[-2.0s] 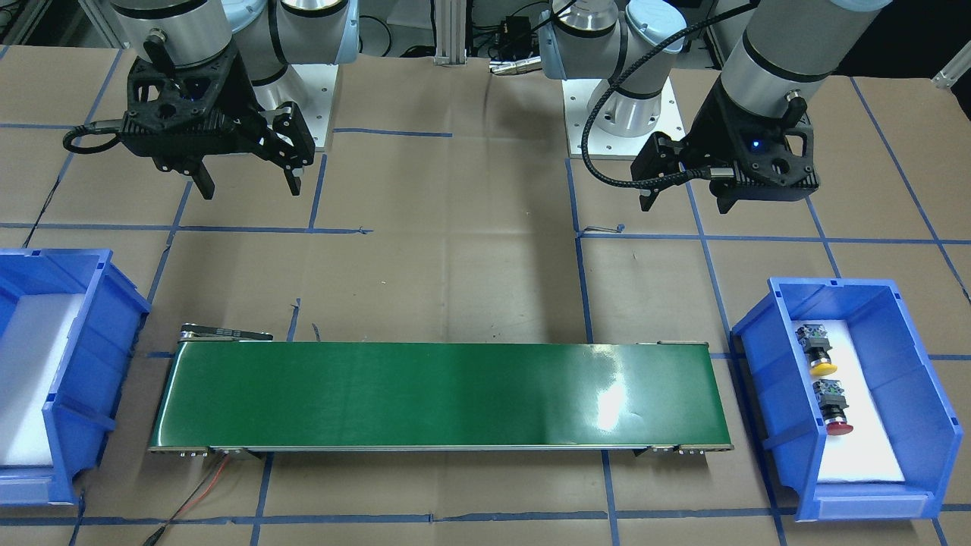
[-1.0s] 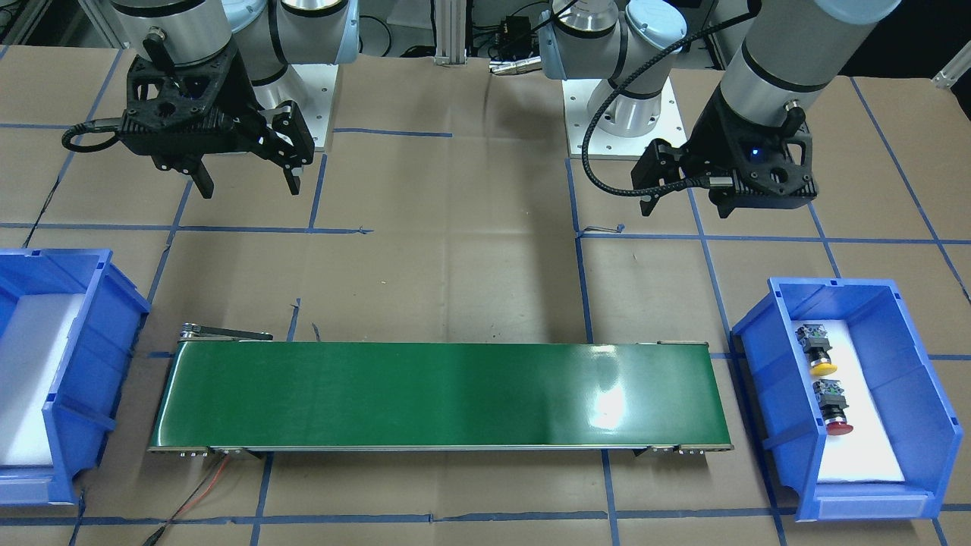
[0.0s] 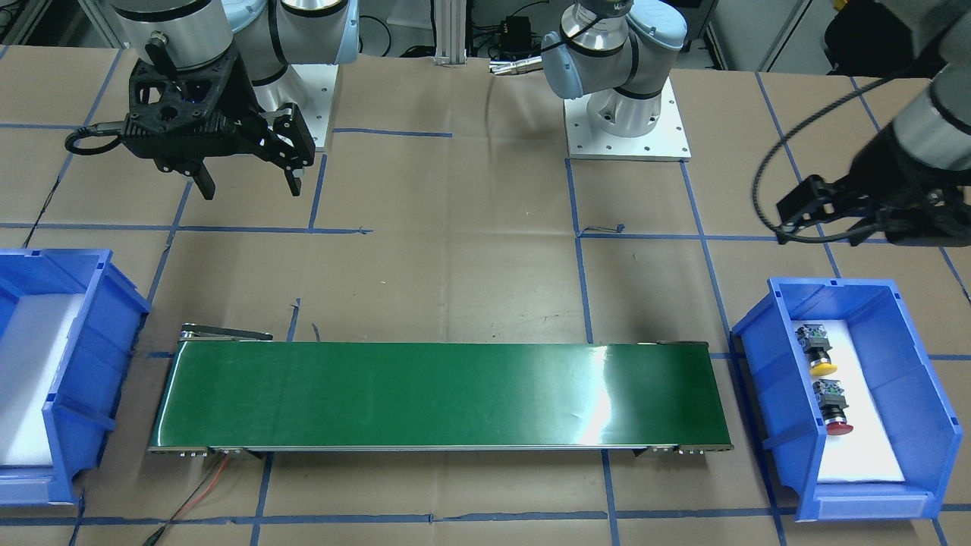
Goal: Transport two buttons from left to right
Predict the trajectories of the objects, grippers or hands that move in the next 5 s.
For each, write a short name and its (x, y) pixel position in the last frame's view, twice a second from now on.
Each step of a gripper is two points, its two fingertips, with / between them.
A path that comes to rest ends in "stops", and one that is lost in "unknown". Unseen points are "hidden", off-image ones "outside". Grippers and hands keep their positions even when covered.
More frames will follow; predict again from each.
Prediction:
yellow push button: (816, 349) (816, 349) (816, 349) (816, 349) (816, 349) (824, 348) (835, 347) (846, 346) (892, 334) (834, 340) (771, 350)
robot's left gripper: (849, 241)/(784, 240) (915, 262)/(856, 260) (911, 304)/(854, 304) (875, 334)/(822, 335) (841, 343)/(791, 343) (832, 343)/(785, 343) (819, 347)/(797, 347) (841, 345)/(820, 346) (892, 326)/(869, 326) (870, 332)/(844, 331) (769, 336)/(742, 337)

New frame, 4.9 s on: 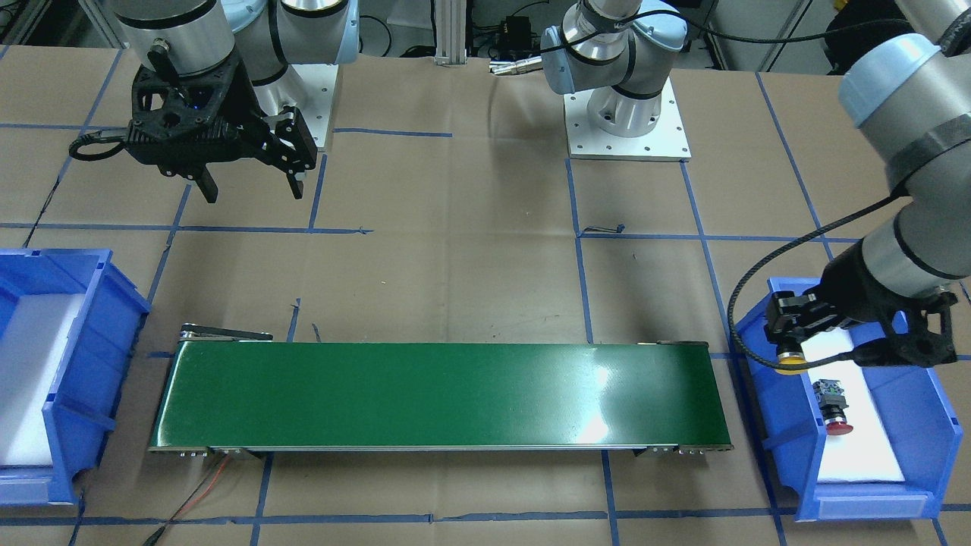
yellow push button: (787, 346) (721, 364) (655, 381) (632, 387) (616, 387) (598, 387) (579, 387) (560, 387) (544, 387) (529, 387) (516, 387)
robot's left gripper: (796, 334)/(769, 335) (696, 351)/(670, 354) (647, 373)/(623, 377) (663, 374)/(615, 381) (705, 357)/(641, 367) (770, 342)/(700, 349) (892, 347)/(827, 349) (932, 363)/(870, 361) (901, 391)/(844, 389) (863, 404)/(810, 403) (852, 406)/(803, 405)

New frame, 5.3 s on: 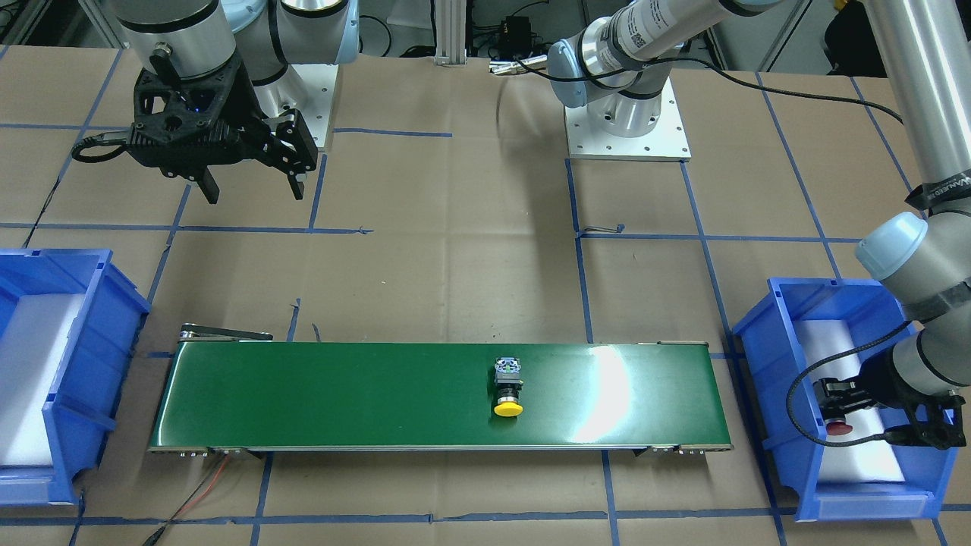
yellow push button: (508, 387) (491, 387) (474, 387) (458, 387) (448, 387) (435, 387) (418, 387) (401, 387) (385, 387) (369, 387) (354, 387)
red push button: (833, 406) (851, 386) (869, 365) (875, 348) (804, 356) (747, 364) (710, 373) (674, 381) (649, 385) (633, 385) (618, 385)
robot's left gripper: (845, 409)/(810, 408) (867, 403)/(842, 402) (907, 352)/(880, 351) (882, 347)/(855, 347) (779, 354)/(751, 358) (715, 370)/(690, 376) (683, 383)/(660, 389) (690, 380)/(650, 391) (710, 370)/(655, 384) (726, 307)/(665, 320) (706, 251)/(641, 261)
robot's right gripper: (298, 196)/(220, 199) (298, 196)/(220, 199) (298, 196)/(221, 199) (298, 196)/(221, 199) (299, 197)/(221, 200) (299, 197)/(221, 200) (298, 199)/(221, 202) (299, 212)/(223, 214) (298, 217)/(222, 219) (298, 223)/(221, 226) (300, 268)/(224, 270)

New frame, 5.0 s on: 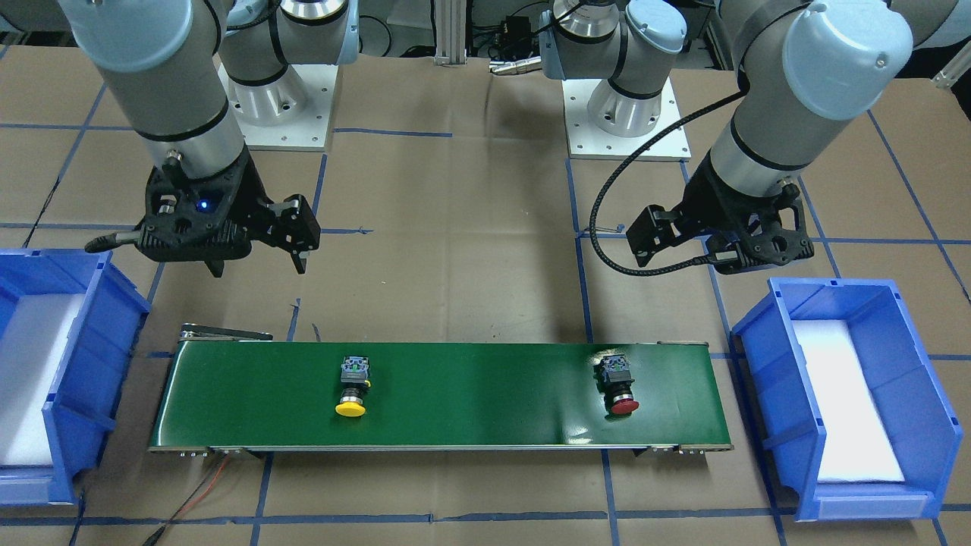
yellow push button: (354, 387) (338, 387) (322, 387) (304, 387) (291, 388) (282, 390) hidden hidden hidden hidden (31, 324)
red push button: (617, 385) (604, 385) (590, 385) (572, 385) (555, 385) (541, 385) (527, 385) (513, 385) (498, 385) (482, 385) (466, 385)
robot's right gripper: (300, 271)/(224, 273) (308, 340)/(237, 343) (319, 379)/(251, 382) (324, 387)/(261, 388) (319, 394)/(276, 395) (289, 397)/(260, 397) (151, 404)/(116, 402) outside outside (27, 326)/outside (62, 332)/(34, 336)

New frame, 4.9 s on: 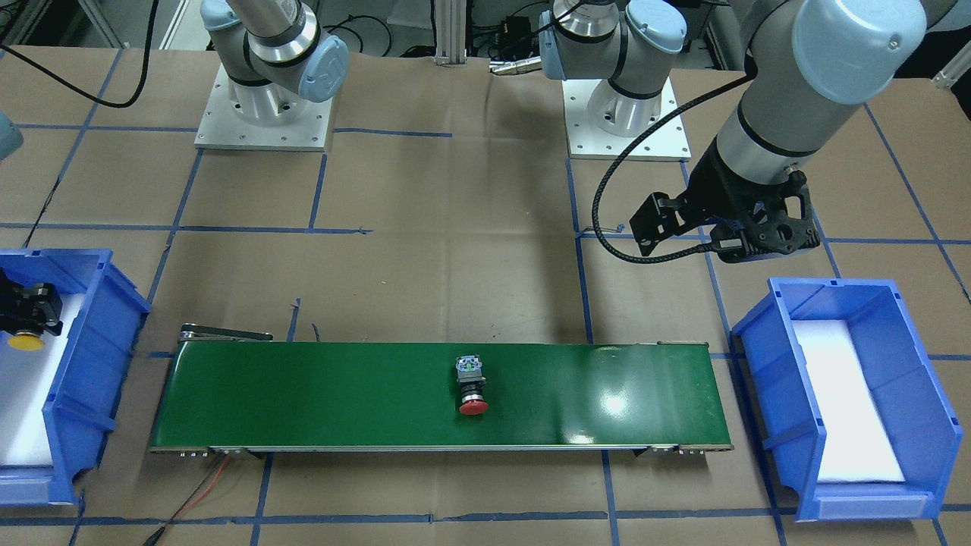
yellow push button: (29, 323) (39, 327) (50, 332) (59, 335) stops
red push button: (470, 385) (453, 385) (435, 385) (418, 385) (402, 385) (386, 385) (370, 385) (353, 385) (336, 385) (319, 385) (304, 385)
robot's right gripper: (58, 331)/(29, 335) (71, 336)/(44, 339) (75, 339)/(48, 343) (73, 336)/(14, 342) (6, 336)/outside (20, 356)/outside (197, 353)/(109, 357) (281, 320)/(206, 322) (298, 332)/(228, 335) (309, 360)/(242, 363) (314, 377)/(250, 380)

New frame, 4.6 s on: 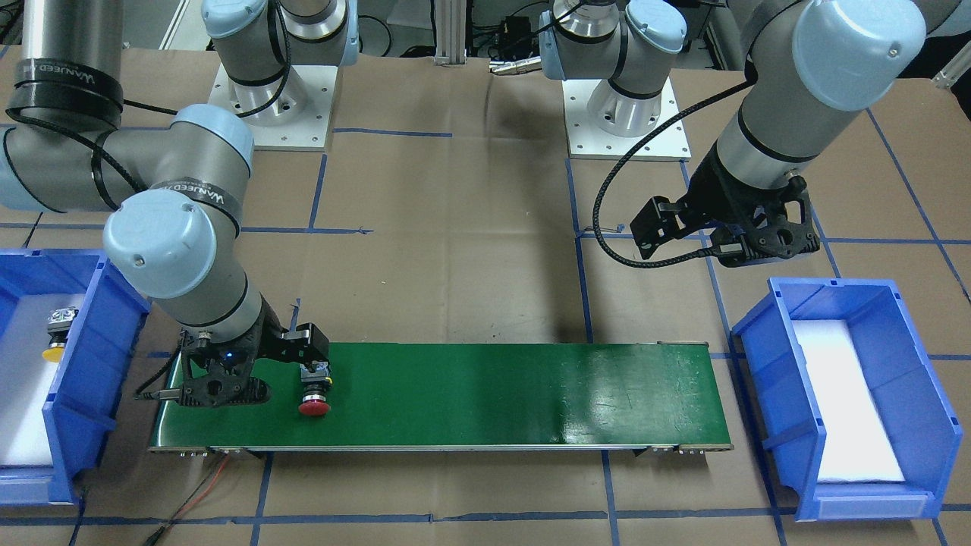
red push button: (316, 385) (302, 385) (268, 385) (218, 384) (168, 384) hidden hidden hidden hidden (15, 409) (19, 411)
robot's right gripper: (310, 365)/(244, 367) (315, 379)/(252, 381) (316, 380)/(258, 383) (292, 380)/(263, 383) (210, 376)/(177, 378) outside outside outside (29, 404)/outside (34, 402)/(3, 406) (42, 401)/outside

